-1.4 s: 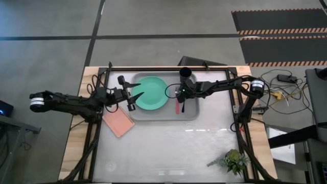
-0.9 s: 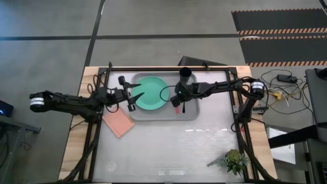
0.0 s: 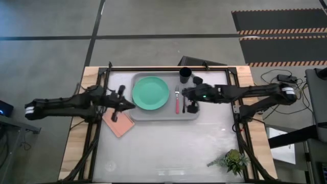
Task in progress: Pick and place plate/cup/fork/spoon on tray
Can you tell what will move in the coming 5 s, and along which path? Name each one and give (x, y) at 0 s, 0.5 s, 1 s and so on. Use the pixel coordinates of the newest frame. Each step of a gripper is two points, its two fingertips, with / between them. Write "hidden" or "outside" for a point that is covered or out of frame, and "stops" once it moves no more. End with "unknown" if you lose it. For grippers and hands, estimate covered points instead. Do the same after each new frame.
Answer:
robot's left gripper: (136, 106)/(136, 106) (125, 103)/(125, 103) (125, 105)/(125, 105) (129, 106)/(129, 106) stops
robot's right gripper: (182, 94)/(182, 94) (192, 95)/(192, 95) (200, 97)/(200, 97) (208, 97)/(208, 97) (207, 105)/(207, 105) stops

